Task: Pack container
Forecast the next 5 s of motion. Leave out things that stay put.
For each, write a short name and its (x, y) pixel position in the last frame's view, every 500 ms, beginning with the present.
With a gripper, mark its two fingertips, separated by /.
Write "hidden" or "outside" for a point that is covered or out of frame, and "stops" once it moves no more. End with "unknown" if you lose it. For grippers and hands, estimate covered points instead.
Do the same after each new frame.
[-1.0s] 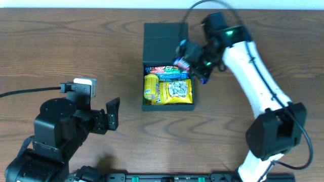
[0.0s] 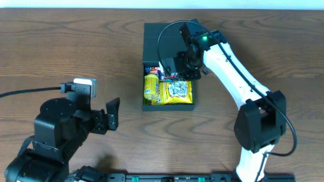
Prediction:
dark green box lid: (167, 43) (167, 43) (167, 43) (167, 43) (167, 43) (167, 43) (167, 43) (167, 39) (169, 57) (169, 81) (169, 84)
robot's left gripper: (87, 96)/(118, 100) (87, 96)/(118, 100) (108, 84)/(111, 84) (133, 55)/(134, 55) (130, 58)/(130, 58) (139, 49)/(139, 48) (145, 53)/(145, 53) (148, 41)/(148, 41) (152, 30)/(152, 30) (155, 51)/(155, 51) (140, 71)/(141, 71)
robot's right gripper: (179, 77)/(178, 73) (176, 81)/(177, 57) (205, 50)/(208, 48) (219, 59)/(219, 59) (204, 57)/(204, 57) (191, 56)/(191, 56) (188, 56)/(188, 56) (186, 48)/(186, 48) (194, 38)/(194, 38) (200, 51)/(200, 51) (217, 68)/(217, 68)

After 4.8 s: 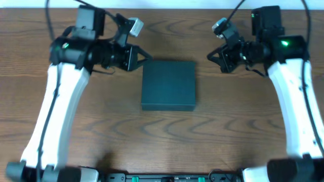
robot's left gripper: (148, 60)/(149, 60) (131, 103)/(132, 104) (124, 105)/(140, 113) (117, 110)/(138, 117) (108, 105)/(132, 114) (103, 109)/(127, 118) (100, 103)/(125, 111) stops
robot's right gripper: (210, 57)/(210, 57) (220, 98)/(220, 98) (209, 125)/(229, 109) (207, 127)/(229, 109) (207, 127)/(229, 110) (207, 127)/(229, 110) (207, 128)/(229, 110) (207, 128)/(229, 110) (210, 126)/(233, 110) (206, 122)/(229, 109) (207, 121)/(231, 108)

